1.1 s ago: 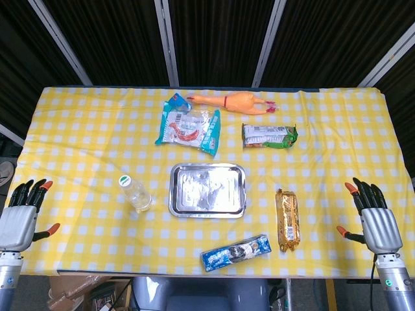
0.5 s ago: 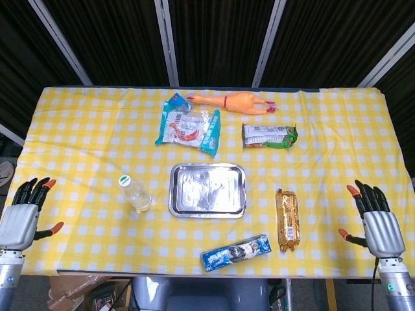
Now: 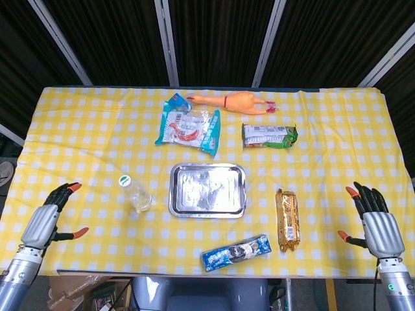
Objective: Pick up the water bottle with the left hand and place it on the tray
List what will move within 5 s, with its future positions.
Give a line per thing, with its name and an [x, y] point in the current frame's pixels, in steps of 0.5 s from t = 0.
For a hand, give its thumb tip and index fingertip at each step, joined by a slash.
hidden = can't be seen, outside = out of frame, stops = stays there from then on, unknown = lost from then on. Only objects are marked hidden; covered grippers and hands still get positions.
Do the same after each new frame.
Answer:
clear plastic water bottle: [136, 194] [136, 194] [139, 196] [145, 191] [158, 179] [184, 166] [176, 159] [158, 175] [172, 179] [213, 185] [182, 175]
left robot hand: [88, 229]/[81, 185] [124, 222]/[118, 181] [143, 214]/[141, 184] [152, 203]/[154, 182] [167, 192]/[168, 172] [194, 183]/[193, 158] [187, 175]/[189, 148] [167, 190]/[165, 167] [181, 194]/[180, 172] [221, 199]/[223, 179] [191, 190]/[190, 168]
right robot hand: [338, 231]/[346, 187] [336, 232]/[343, 188] [335, 232]/[342, 188] [335, 233]/[342, 188] [334, 233]/[341, 189] [334, 234]/[340, 189] stops

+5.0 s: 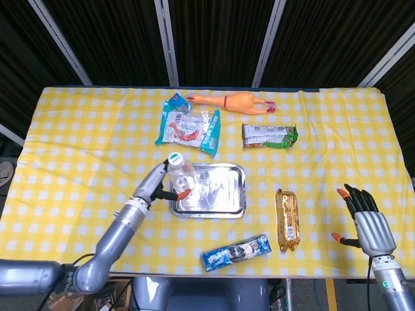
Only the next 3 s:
clear plastic water bottle: [182, 175] [89, 160] [129, 171] [191, 184] [205, 185] [207, 188] [208, 194]
left robot hand: [191, 190]/[190, 168] [104, 173]/[104, 154] [140, 185]/[141, 165] [199, 197]/[200, 177] [212, 197]/[213, 180] [213, 200]/[214, 180] [211, 208]/[209, 172]

